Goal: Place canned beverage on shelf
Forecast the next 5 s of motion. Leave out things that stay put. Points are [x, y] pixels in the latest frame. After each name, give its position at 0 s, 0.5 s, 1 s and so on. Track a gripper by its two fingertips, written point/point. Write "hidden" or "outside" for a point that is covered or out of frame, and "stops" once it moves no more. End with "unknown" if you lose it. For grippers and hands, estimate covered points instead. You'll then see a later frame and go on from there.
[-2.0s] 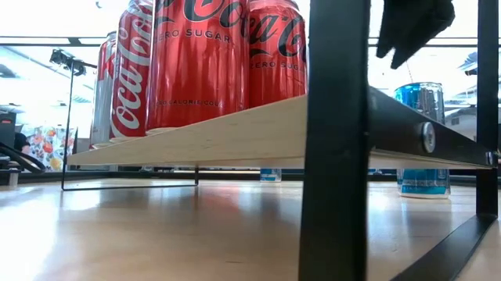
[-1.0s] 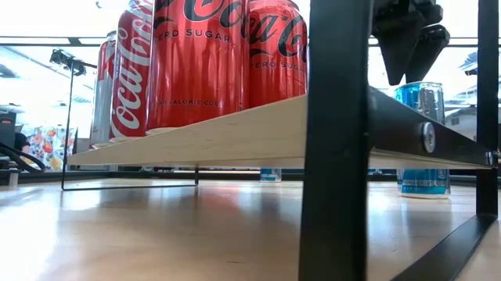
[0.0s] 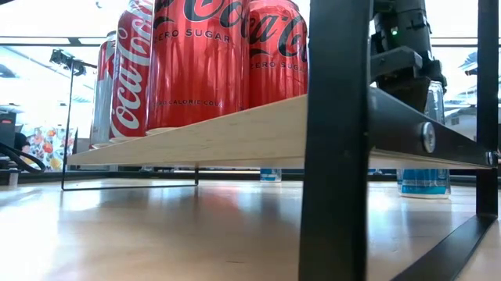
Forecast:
blue and silver Red Bull can: [421, 140] [420, 140] [393, 80] [393, 40] [396, 41] [397, 47] [393, 49] stops
robot's right gripper: [417, 141]/[432, 138] [417, 145]/[430, 143] [377, 89]/[398, 99] [372, 29]/[394, 59] [382, 36]/[399, 60] [374, 38]/[396, 69] outside/[376, 19] outside outside/[388, 13] [410, 54]/[412, 72] [407, 79]/[411, 112]

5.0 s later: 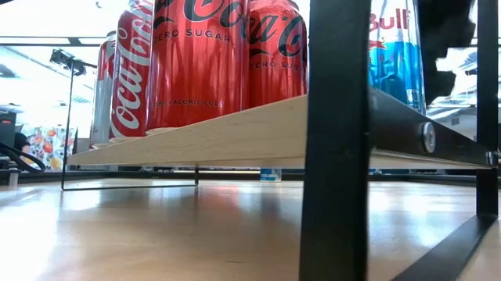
blue and silver Red Bull can: [390, 51] [391, 51] [391, 51] [391, 51] [391, 51] [391, 51] [391, 51] [391, 51] [387, 46] [380, 38] [377, 35]
wooden shelf with black frame: [280, 129] [282, 129] [282, 129] [282, 129] [282, 129] [282, 129] [282, 129] [282, 129] [274, 128] [260, 126] [254, 125]
robot's right gripper: [407, 79]/[411, 112] [415, 86]/[416, 137] [407, 52]/[403, 112] [406, 43]/[404, 103] [408, 42]/[406, 102] [424, 85]/[425, 139] [446, 94]/[447, 147] [445, 99]/[447, 139] [398, 80]/[403, 124] [399, 101]/[403, 148] [393, 64]/[400, 106]

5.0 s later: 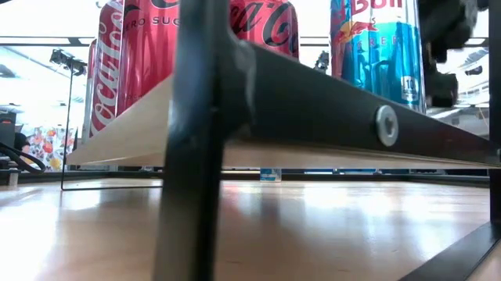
blue and silver Red Bull can: [377, 35] [377, 35] [375, 32] [367, 26] [354, 17] [350, 9] [341, 5] [328, 3] [314, 1] [299, 0] [288, 0]
robot's right gripper: [393, 64]/[400, 106] [387, 36]/[402, 79] [383, 41]/[400, 84] [388, 41]/[405, 89] [373, 25]/[388, 80] [378, 0]/[393, 65] outside/[396, 51] outside/[397, 35] outside/[389, 69] outside/[373, 64] outside/[365, 50]

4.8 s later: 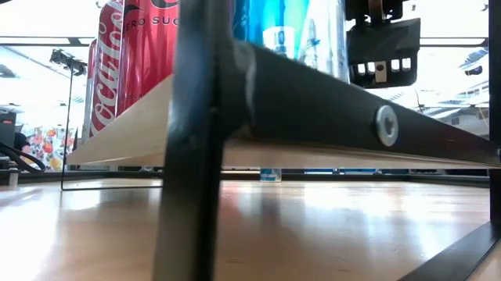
robot's left gripper: outside outside outside outside [111, 27]/[96, 35] [113, 28]/[99, 35] [108, 33]/[92, 38] stops
robot's right gripper: outside/[363, 48] outside/[391, 69] [315, 79]/[326, 102] [284, 107]/[294, 114] [272, 96]/[282, 100] [259, 110]/[272, 111] [261, 122]/[275, 122] [265, 125]/[279, 127] [266, 125]/[279, 127] [263, 117]/[278, 121] [263, 130]/[279, 132]

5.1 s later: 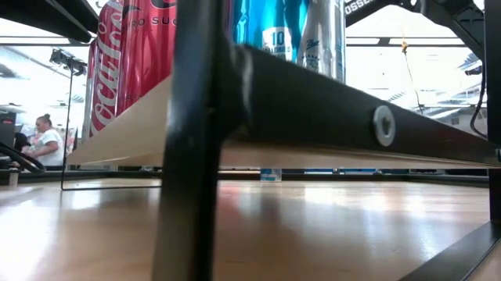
blue and silver Red Bull can: [271, 155] [271, 155] [272, 155] hidden hidden hidden [371, 31] [373, 33] [376, 35] [378, 37] [378, 40]
robot's left gripper: [108, 33]/[91, 39] [108, 33]/[91, 39] [107, 34]/[91, 39] [107, 34]/[92, 38] [106, 35]/[91, 38] [101, 38]/[84, 38] [100, 38]/[84, 37] [100, 38]/[84, 37] [100, 38]/[84, 37] [99, 39]/[82, 38] [97, 38]/[80, 37]
robot's right gripper: [263, 130]/[278, 131] [265, 133]/[275, 135] [265, 132]/[274, 134] [262, 101]/[271, 105] [271, 67]/[280, 75] [296, 24]/[303, 40] outside outside outside outside/[361, 13] outside/[349, 5]

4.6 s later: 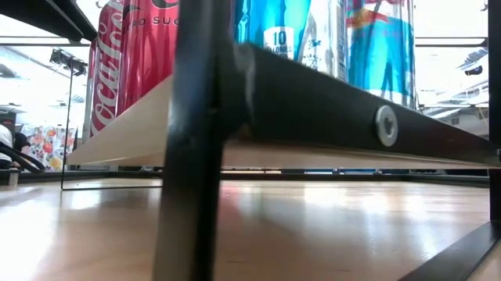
robot's left gripper: [98, 39]/[82, 38] [93, 36]/[74, 34] outside outside outside outside outside outside outside outside outside
robot's right gripper: outside/[360, 14] outside outside outside outside outside outside outside outside outside/[391, 5] [389, 14]/[378, 44]

